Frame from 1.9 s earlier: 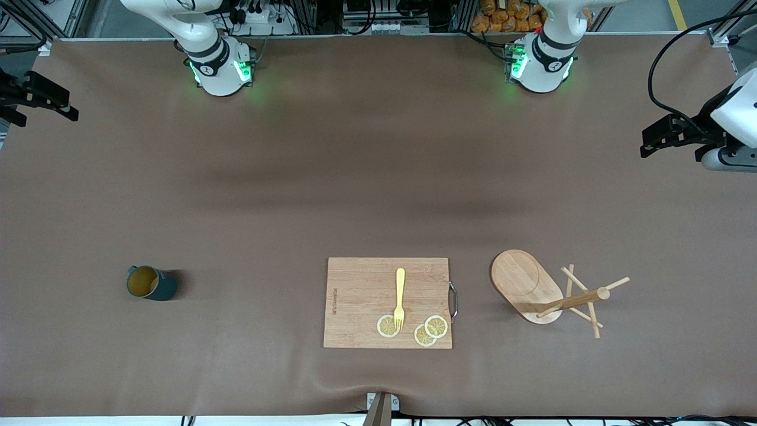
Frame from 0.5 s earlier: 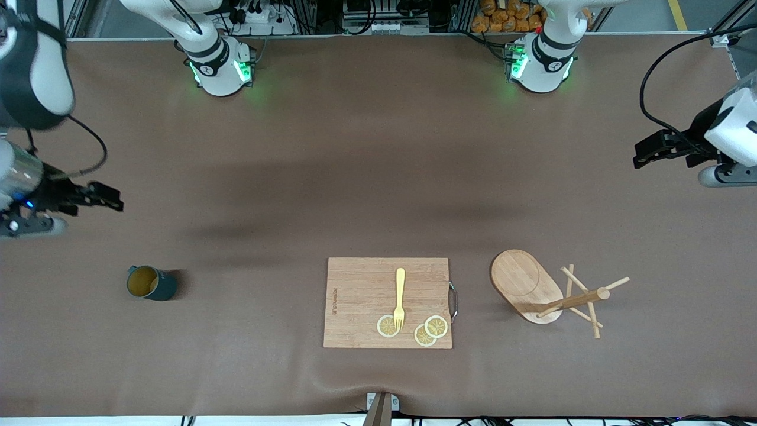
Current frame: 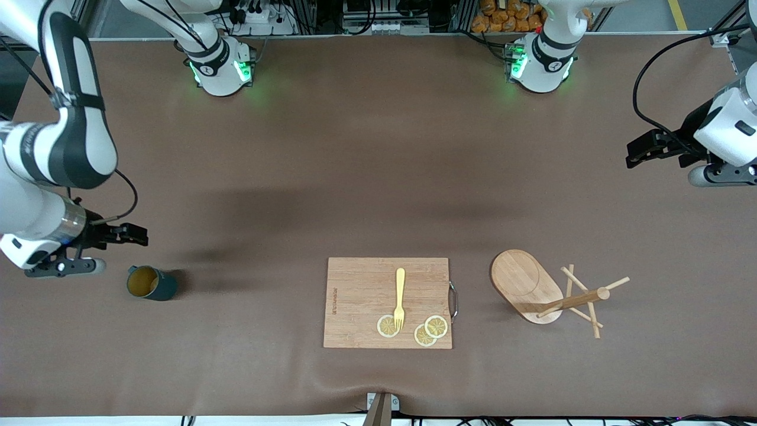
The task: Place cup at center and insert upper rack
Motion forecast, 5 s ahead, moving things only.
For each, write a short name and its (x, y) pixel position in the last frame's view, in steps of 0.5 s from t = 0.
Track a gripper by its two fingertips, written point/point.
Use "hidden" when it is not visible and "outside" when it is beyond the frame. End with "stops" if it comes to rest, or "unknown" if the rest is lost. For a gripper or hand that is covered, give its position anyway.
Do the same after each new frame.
dark teal mug: (151, 283) (151, 283) (151, 283) (152, 283) (167, 288) (230, 275) (315, 240) (361, 206) (378, 184) stops
robot's right gripper: (105, 246)/(143, 243) (128, 273)/(164, 270) (140, 280)/(172, 276) (159, 279)/(164, 279) (167, 284)/(168, 283) (234, 267)/(235, 267) (323, 228)/(324, 227) (365, 194)/(366, 193) (388, 167)/(389, 167) (388, 168)/(389, 167) (385, 175)/(396, 164)

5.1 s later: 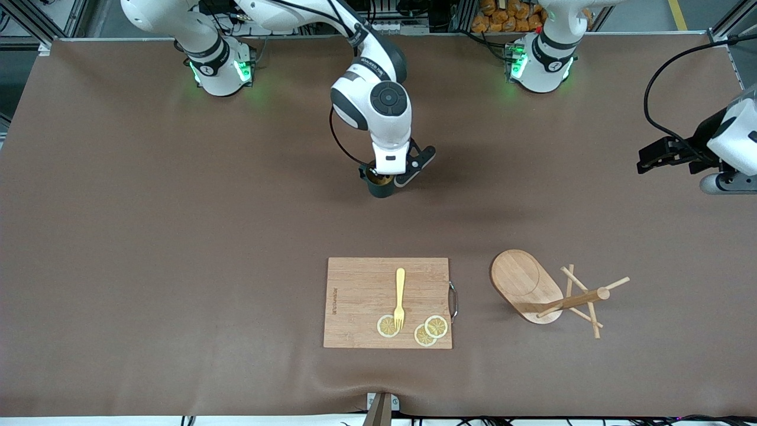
robot's left gripper: (640, 170)/(688, 170) (611, 168)/(659, 169) (547, 164)/(591, 155) (467, 157)/(505, 138) (400, 161)/(431, 137) (356, 164)/(383, 142) (334, 170)/(360, 149) (331, 167)/(354, 147) (340, 173)/(359, 152) (345, 171)/(359, 155) (354, 171)/(366, 155)
robot's right gripper: (386, 175)/(398, 164) (349, 170)/(373, 150) (184, 200)/(223, 172) (43, 190)/(92, 174) (5, 156)/(58, 151) (14, 152)/(66, 149) (25, 146)/(74, 143) (38, 141)/(83, 136) stops

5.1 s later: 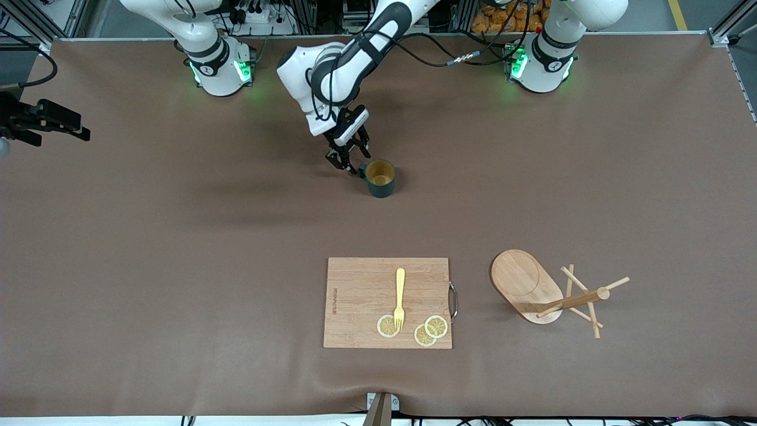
dark teal mug: (380, 179) (380, 179) (380, 179) (380, 179) (380, 179) (380, 178) (380, 178) (379, 178) (376, 178) (386, 181) (412, 193)
robot's left gripper: (354, 171)/(367, 156) (357, 174)/(368, 161) (356, 177)/(366, 164) (356, 176)/(365, 165) (358, 177)/(366, 167) (359, 178)/(367, 169) (361, 176)/(365, 172) (359, 178)/(363, 173) (350, 177)/(353, 172) (354, 178)/(358, 171) (380, 189)/(383, 182)
robot's right gripper: (42, 141)/(87, 136) (45, 141)/(90, 136) (40, 145)/(86, 140) (34, 150)/(81, 145) (34, 150)/(82, 145) (35, 150)/(82, 145) (40, 150)/(88, 144) (43, 150)/(90, 144) (37, 150)/(84, 144) (17, 148)/(69, 145) (27, 146)/(77, 143)

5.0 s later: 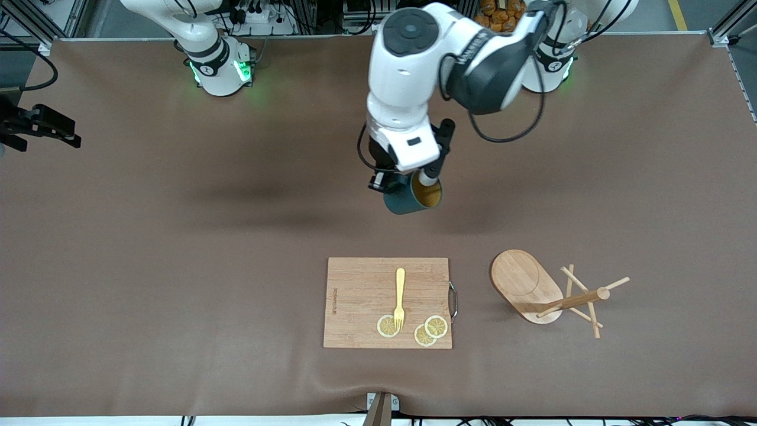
dark teal mug: (412, 193) (440, 208) (483, 224) (513, 232) (529, 238) (533, 245) (538, 247) (541, 251) (543, 258) (550, 262) (551, 265)
robot's left gripper: (380, 189)/(383, 181) (408, 202)/(410, 193) (464, 223)/(465, 214) (499, 226)/(500, 216) (527, 236)/(528, 226) (532, 239)/(533, 230) (545, 241)/(546, 232) (546, 246)/(547, 237) (547, 251)/(548, 243) (559, 257)/(558, 248) (559, 260)/(559, 251)

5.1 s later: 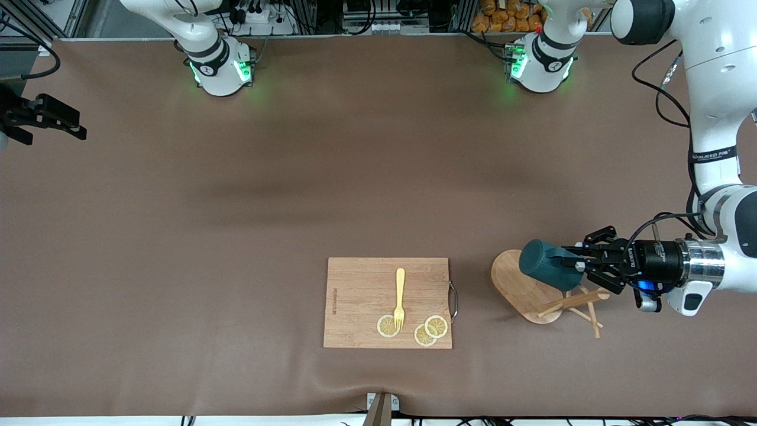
dark teal mug: (551, 265) (555, 267) (558, 269) (560, 270) (561, 272) stops
robot's left gripper: (561, 260)/(560, 252) (566, 262)/(565, 253) (569, 263)/(568, 255) (574, 266)/(572, 258) (573, 268)/(572, 259) (575, 270)/(573, 261) (579, 270)/(577, 261) (578, 271)/(576, 262) (585, 280)/(578, 256) (603, 286)/(590, 246) (634, 277)/(615, 236)

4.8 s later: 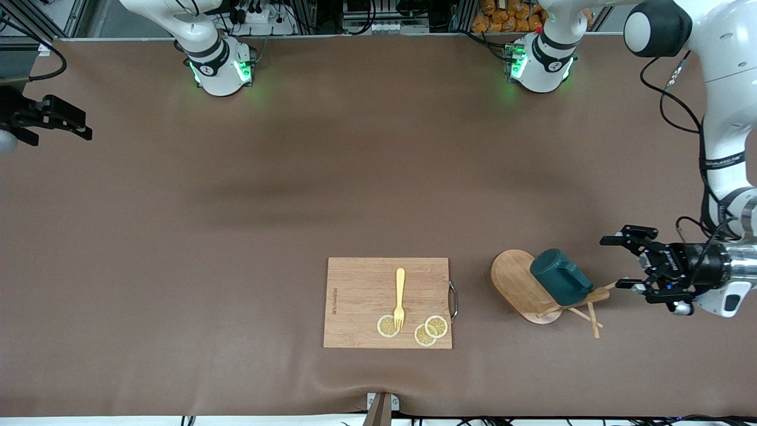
robot's left gripper: (618, 282)/(603, 242) (648, 270)/(627, 229) (653, 243)/(638, 209) (653, 222)/(647, 191) (629, 202)/(640, 174) (594, 176)/(625, 153) (610, 163)/(653, 143) (615, 173)/(659, 157) (621, 163)/(664, 150) (622, 146)/(669, 139) (621, 134)/(669, 128)
robot's right gripper: (39, 140)/(89, 135) (35, 140)/(85, 135) (22, 138)/(75, 133) (16, 136)/(70, 131) (6, 133)/(62, 128) (10, 123)/(64, 119) (18, 116)/(71, 112) (22, 117)/(74, 113) stops

